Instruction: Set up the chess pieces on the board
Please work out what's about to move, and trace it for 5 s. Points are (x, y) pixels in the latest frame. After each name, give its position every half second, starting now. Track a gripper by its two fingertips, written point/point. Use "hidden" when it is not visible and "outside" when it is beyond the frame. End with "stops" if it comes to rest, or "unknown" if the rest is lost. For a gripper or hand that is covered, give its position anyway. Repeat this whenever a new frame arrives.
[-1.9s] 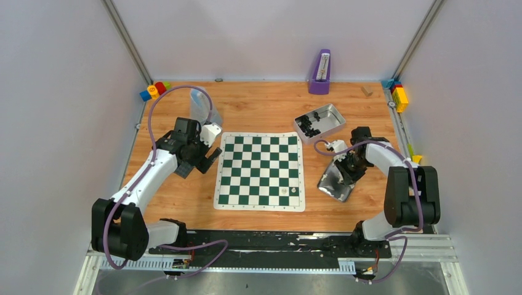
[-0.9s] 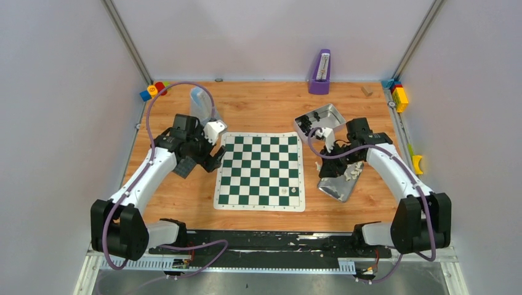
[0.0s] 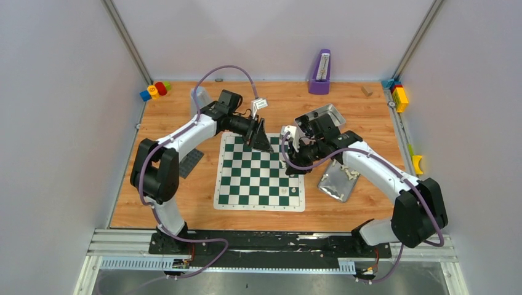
robot's left gripper: (269, 146)/(274, 151) (278, 152)/(281, 154) (281, 158)/(284, 158) (282, 159)/(284, 159) (282, 158)/(284, 159) (283, 159)/(284, 159) (283, 160)/(283, 160) (276, 162)/(276, 162) (273, 178)/(273, 179) (277, 184)/(277, 184) (277, 189)/(277, 190)
robot's right gripper: (286, 173)/(287, 171) (284, 171)/(285, 170) (285, 170)/(286, 169) (285, 171)/(286, 169) (285, 170)/(286, 169) (286, 170)/(286, 168) (286, 170)/(286, 168) (295, 174)/(296, 172) (315, 161)/(316, 160) stops

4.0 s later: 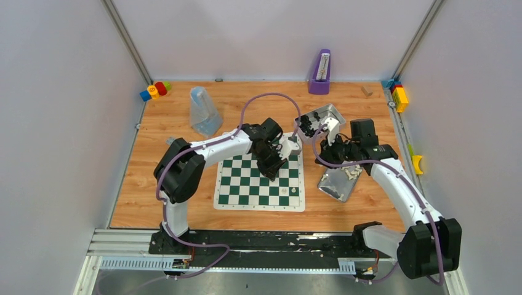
robot's left gripper: (273, 179)/(274, 179) (277, 184)/(277, 184) (277, 189)/(277, 190) (276, 190)/(276, 191) (275, 187)/(276, 194) (273, 164)/(278, 183) (271, 143)/(278, 156) (287, 149)/(291, 155) (290, 153)/(293, 156) stops
robot's right gripper: (315, 161)/(316, 159) (316, 160)/(317, 159) (316, 160)/(317, 159) (316, 160)/(317, 159) (316, 160)/(317, 159) (312, 162)/(313, 160) (296, 165)/(296, 163) (291, 164)/(291, 163) stops

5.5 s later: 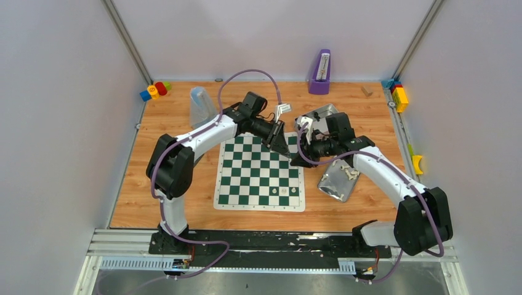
white pawn: (290, 158) (281, 152) (267, 161) (256, 158) (248, 155) (248, 155) (248, 155) (248, 155) (248, 155) (252, 153) (260, 147)
robot's left gripper: (289, 155)/(290, 155) (280, 150)/(281, 151) (266, 157)/(267, 158) (249, 151)/(250, 152) (248, 152)/(249, 153) (248, 152)/(249, 153) (248, 152)/(249, 153) (248, 153)/(249, 154) (248, 153)/(249, 154) (250, 152)/(251, 153) (262, 144)/(262, 144)
robot's right gripper: (291, 163)/(291, 161) (291, 164)/(291, 163) (283, 170)/(283, 169) (263, 185)/(263, 183) (260, 188)/(260, 186) (259, 190)/(258, 188) (258, 190)/(258, 189) (258, 190)/(258, 188) (259, 193)/(259, 187) (260, 174)/(260, 166) (267, 157)/(269, 149)

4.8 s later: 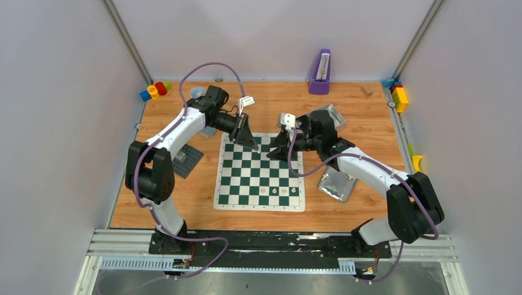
white pawn: (259, 150) (264, 141) (266, 140) (267, 140) (267, 140) (267, 141) hidden hidden hidden hidden hidden
robot's left gripper: (258, 148)/(259, 148) (265, 139)/(265, 138) (266, 138)/(266, 138) (266, 139)/(267, 139) (266, 139)/(267, 139) (265, 142)/(266, 141) (241, 140)/(249, 145) (190, 132)/(210, 142) (181, 136)/(202, 146) stops
robot's right gripper: (266, 155)/(267, 147) (267, 155)/(269, 147) (268, 150)/(270, 142) (266, 145)/(268, 139) (265, 145)/(266, 142) (266, 145)/(267, 144) (263, 168)/(263, 166) (253, 190)/(253, 188) (259, 192)/(258, 190) stops

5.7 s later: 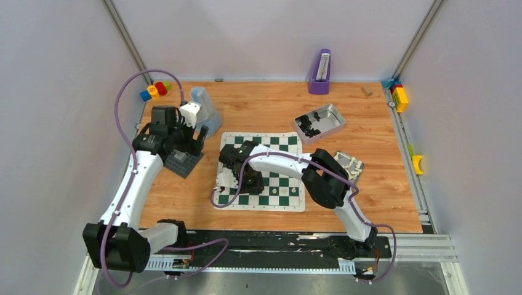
white pawn: hidden hidden hidden hidden hidden (343, 168) (343, 168) hidden hidden hidden (310, 158)
robot's left gripper: (181, 137)/(202, 146) (181, 137)/(202, 146) (181, 137)/(202, 146) (181, 137)/(202, 146) (181, 137)/(202, 146) (189, 137)/(209, 148) (201, 143)/(217, 154) (202, 143)/(218, 155) (202, 143)/(218, 155) (203, 144)/(218, 156) (215, 140)/(226, 155)
robot's right gripper: (261, 192)/(260, 188) (259, 192)/(259, 188) (259, 192)/(258, 189) (258, 192)/(257, 189) (253, 187)/(252, 181) (298, 162)/(301, 157) (344, 164)/(349, 162) (345, 171)/(350, 169) (345, 174)/(349, 172) (340, 171)/(342, 170) (312, 160)/(312, 159)

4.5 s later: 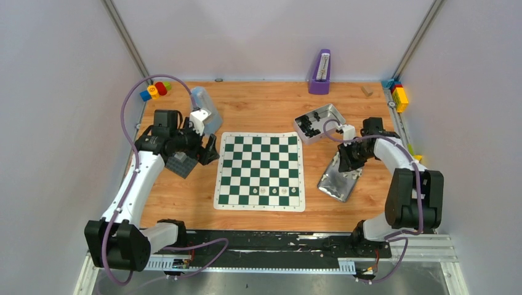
white pawn: hidden (310, 158) (267, 165) (263, 157) (260, 148) stops
robot's left gripper: (203, 144)/(219, 156) (216, 140)/(227, 155) (228, 135)/(235, 148) (248, 138)/(254, 143) (254, 142)/(258, 146) (257, 145)/(260, 148) stops
robot's right gripper: (340, 170)/(342, 169) (309, 161)/(309, 159) (267, 167)/(267, 164) (257, 152)/(258, 149) stops

